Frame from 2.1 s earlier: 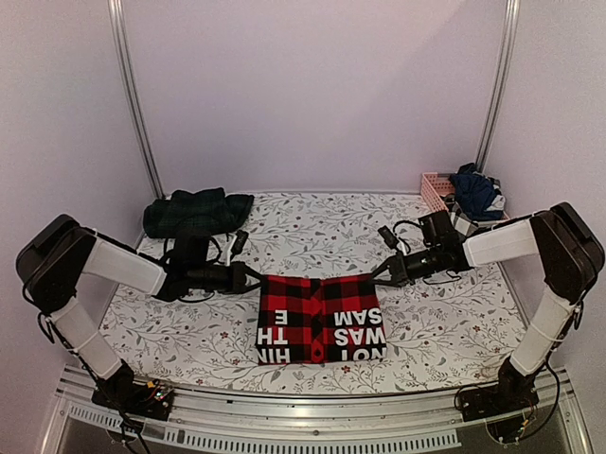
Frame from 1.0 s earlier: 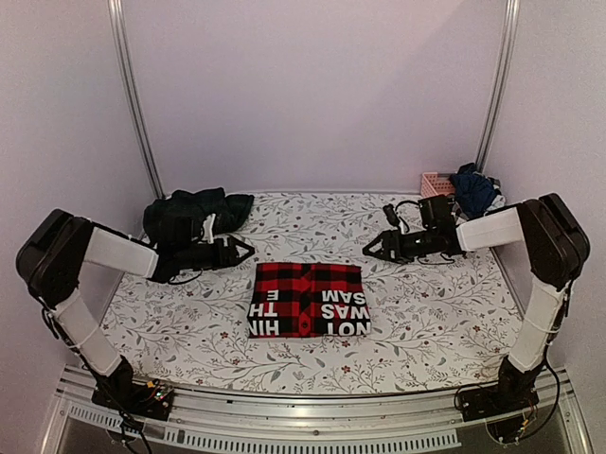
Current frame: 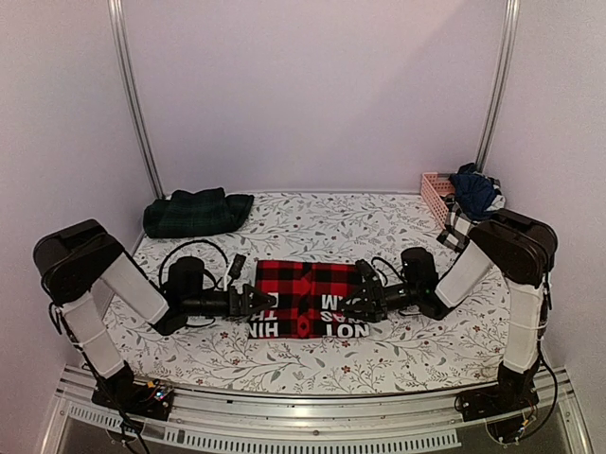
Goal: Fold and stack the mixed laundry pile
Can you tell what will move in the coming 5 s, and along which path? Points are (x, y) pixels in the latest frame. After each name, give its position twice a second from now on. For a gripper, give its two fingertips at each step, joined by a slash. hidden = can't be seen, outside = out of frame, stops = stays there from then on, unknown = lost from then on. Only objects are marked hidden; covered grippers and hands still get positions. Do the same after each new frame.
red and black plaid shirt: (309, 300) (309, 300) (309, 300) (310, 301) (311, 302) (312, 303) (312, 304) (318, 305) (352, 275) (401, 237) (410, 230)
robot's left gripper: (263, 305)/(275, 300) (276, 260)/(298, 280) (344, 317)/(351, 346) (352, 329)/(353, 330) (357, 322)/(357, 322) (356, 326)/(356, 327) (356, 328)/(356, 329) (338, 295)/(349, 327) (297, 250)/(326, 280) (262, 236)/(295, 255) (251, 237)/(284, 255)
robot's right gripper: (340, 303)/(345, 312) (369, 266)/(375, 273) (386, 289)/(395, 298) (377, 303)/(387, 318) (362, 302)/(372, 321) (346, 293)/(352, 312) (340, 295)/(342, 309) (344, 302)/(344, 304) (377, 266)/(378, 267) (420, 210)/(422, 210) (415, 202)/(417, 201)

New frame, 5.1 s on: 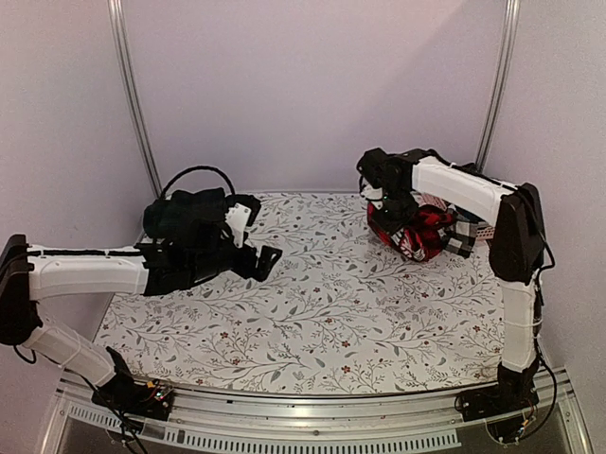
red and black plaid shirt: (412, 229) (377, 260) (345, 289) (345, 289) (345, 289) (328, 300) (311, 312) (308, 315) (308, 315) (307, 316) (311, 310)
robot's left gripper: (247, 236)/(280, 253) (204, 239)/(234, 238) (213, 262)/(241, 257) (261, 276)/(288, 283) (275, 299)/(300, 301) (247, 285)/(273, 281) (236, 286)/(258, 286) (258, 319)/(277, 317) (271, 326)/(290, 321) (283, 300)/(299, 294) (266, 265)/(283, 254)
robot's right gripper: (393, 226)/(394, 225) (333, 309)/(335, 301) (287, 337)/(297, 306) (380, 204)/(398, 200) (389, 246)/(401, 246) (375, 284)/(387, 282) (380, 323)/(397, 318) (362, 333)/(374, 331) (339, 329)/(351, 328) (336, 310)/(348, 311) (348, 268)/(361, 271)

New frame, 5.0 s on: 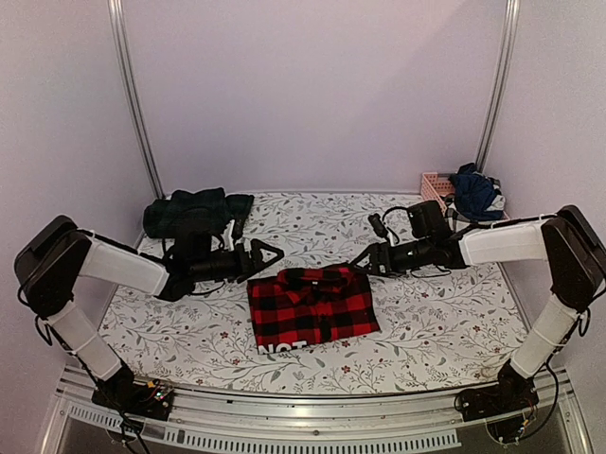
robot's left gripper: (264, 264)/(282, 254) (249, 255)/(274, 260) (257, 276)/(271, 280) (256, 277)/(267, 279) (258, 283)/(261, 283) (258, 275)/(262, 275) (256, 280)/(266, 281) (255, 271)/(264, 271) (254, 279)/(263, 279) (256, 282)/(261, 282) (258, 283)/(264, 284)
robot's right gripper: (350, 267)/(364, 270) (368, 272)/(382, 271) (370, 269)/(383, 271) (362, 264)/(372, 267) (358, 270)/(363, 271) (356, 266)/(356, 266) stops

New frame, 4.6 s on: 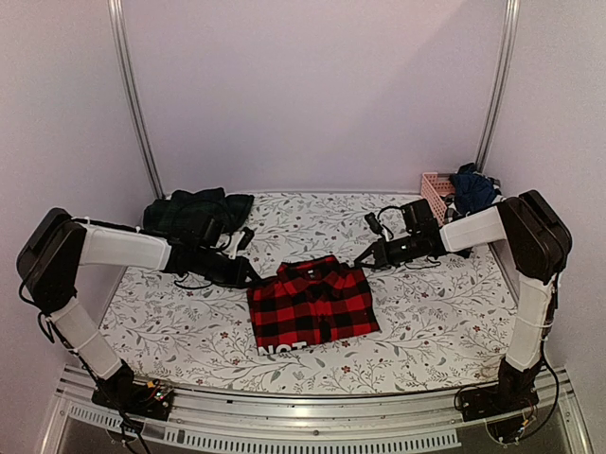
robot's left gripper: (257, 282)/(261, 282) (260, 283)/(265, 284) (263, 281)/(269, 282) (261, 288)/(267, 288) (256, 286)/(263, 286) (260, 286)/(261, 286) (249, 277)/(249, 277) (240, 290)/(241, 290) (241, 275)/(244, 275) (253, 243)/(275, 245) (316, 258)/(335, 267)
robot's right gripper: (356, 263)/(356, 263) (356, 264)/(356, 264) (355, 264)/(356, 264) (355, 264)/(356, 264) (355, 264)/(356, 264) (355, 264)/(355, 264) (347, 261)/(347, 261) (343, 270)/(343, 270) (345, 269)/(351, 270) (361, 256)/(370, 256) (375, 285)/(381, 288)

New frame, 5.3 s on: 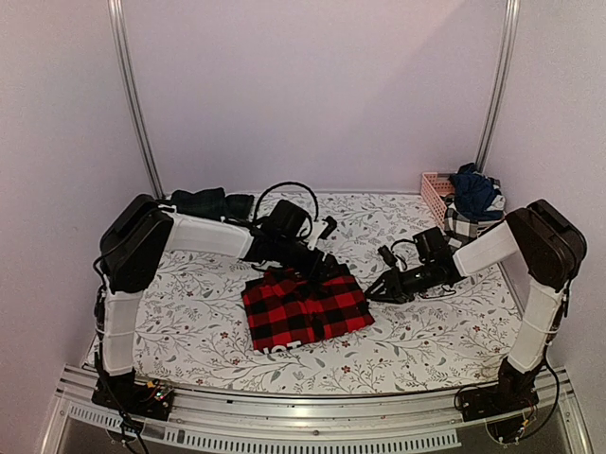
red and black plaid shirt: (305, 306) (305, 306) (307, 311) (308, 312) (308, 312) (308, 312) (312, 296) (318, 283) stops
robot's left gripper: (321, 263)/(341, 274) (316, 267)/(337, 277) (314, 266)/(335, 274) (310, 263)/(333, 273) (284, 254)/(310, 266) (274, 322)/(294, 328) (274, 290)/(293, 289) (290, 276)/(309, 280) (286, 302)/(301, 302) (216, 249)/(239, 242) (186, 270)/(213, 253)
robot's right gripper: (366, 295)/(372, 298) (361, 309)/(363, 310) (365, 327)/(366, 327) (362, 329)/(366, 329) (380, 296)/(389, 297) (339, 331)/(345, 332) (344, 305)/(348, 310) (345, 278)/(349, 283) (345, 298)/(347, 303) (335, 277)/(341, 274) (279, 307)/(285, 295)

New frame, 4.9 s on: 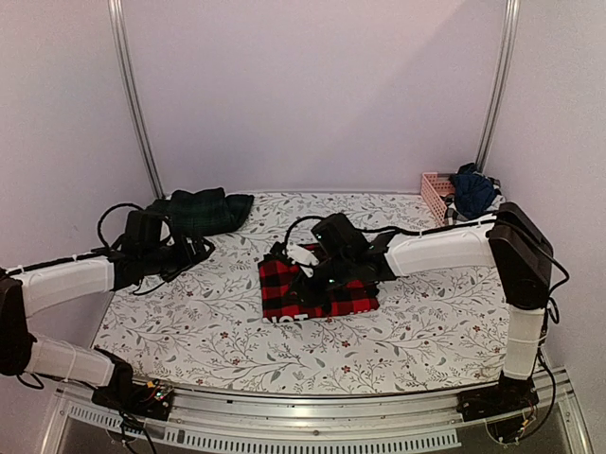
red and black plaid shirt: (318, 283) (318, 283) (319, 280) (319, 275) (315, 271) (313, 271) (312, 271) (307, 268) (291, 235) (269, 210) (241, 193)
robot's left gripper: (187, 264)/(213, 247) (191, 281)/(217, 262) (197, 278)/(221, 261) (219, 272)/(236, 253) (248, 278)/(263, 258) (265, 275)/(276, 261) (272, 277)/(279, 267) (273, 264)/(273, 264) (261, 229)/(262, 229) (243, 194)/(244, 194) (224, 175)/(225, 175)
robot's right gripper: (283, 300)/(289, 289) (271, 327)/(275, 315) (271, 316)/(271, 315) (273, 294)/(274, 293) (262, 276)/(262, 276) (259, 279)/(259, 277) (258, 283)/(258, 282) (269, 301)/(273, 285) (302, 287)/(310, 270) (314, 293)/(324, 276) (317, 294)/(327, 277)

